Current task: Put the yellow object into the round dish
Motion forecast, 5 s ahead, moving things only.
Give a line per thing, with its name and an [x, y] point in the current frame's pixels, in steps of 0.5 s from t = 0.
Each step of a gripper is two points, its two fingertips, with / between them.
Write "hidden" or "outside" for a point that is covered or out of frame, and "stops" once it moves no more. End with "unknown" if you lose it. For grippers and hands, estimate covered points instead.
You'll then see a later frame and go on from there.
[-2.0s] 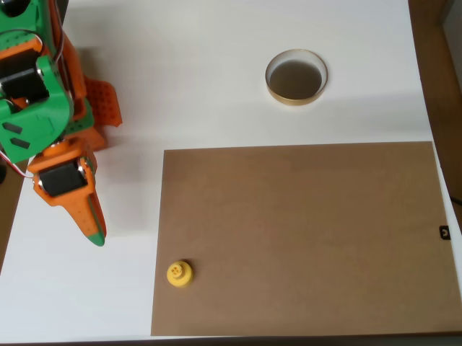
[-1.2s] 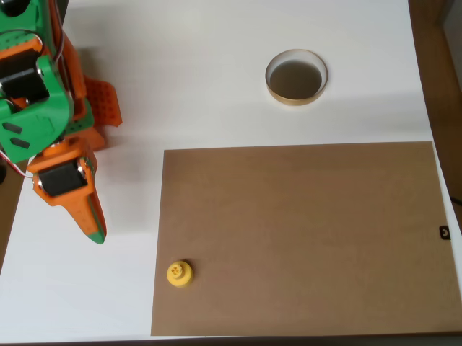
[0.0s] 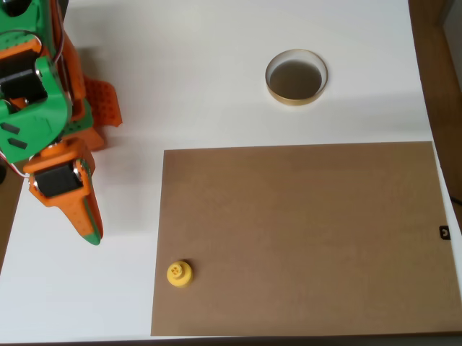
gripper: [100, 242]/[100, 242] [100, 242]/[100, 242] [100, 242]/[100, 242] [100, 242]/[100, 242] [100, 242]/[100, 242] [100, 242]/[100, 242] [101, 242]/[100, 244] [108, 243]/[102, 260] [108, 254]/[113, 277] [135, 240]/[156, 268] [149, 243]/[180, 281]

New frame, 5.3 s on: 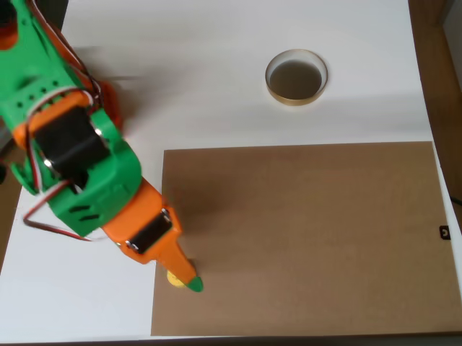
small yellow knob: [180, 274] [180, 274] hidden hidden hidden hidden [238, 182] [244, 148] [253, 91] [264, 63] [281, 63]
gripper: [160, 246]/[196, 286] [167, 249]/[201, 287] [167, 257]/[197, 293] [170, 262]/[193, 289] [175, 268]/[184, 279] [177, 258]/[188, 268] [215, 206]/[229, 212] [239, 162]/[254, 162] [247, 103]/[260, 99] [253, 68]/[264, 62] [274, 74]/[285, 68]

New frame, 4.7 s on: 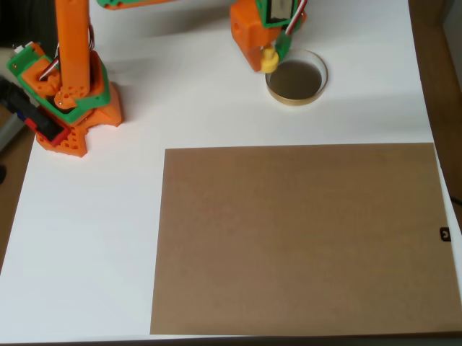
small yellow knob: [269, 60] [289, 65] [288, 67] stops
gripper: [261, 70]/[272, 64] [281, 74]/[293, 68] [284, 76]/[296, 71] [280, 76]/[305, 65] [269, 77]/[299, 61] [228, 100]/[261, 84] [202, 170]/[233, 167] [151, 245]/[177, 263] [119, 262]/[124, 284] [130, 239]/[138, 254] [119, 237]/[122, 252]

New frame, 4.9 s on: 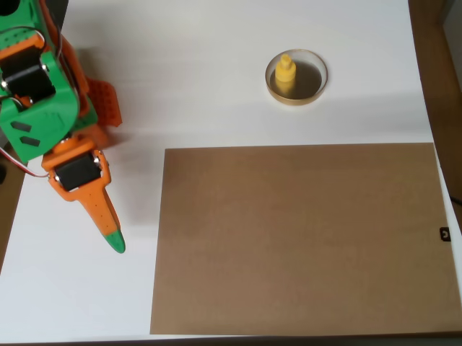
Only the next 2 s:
gripper: [120, 238]/[123, 253] [113, 239]/[113, 244] [104, 239]/[104, 244] [103, 239]/[103, 242] [103, 238]/[103, 239]

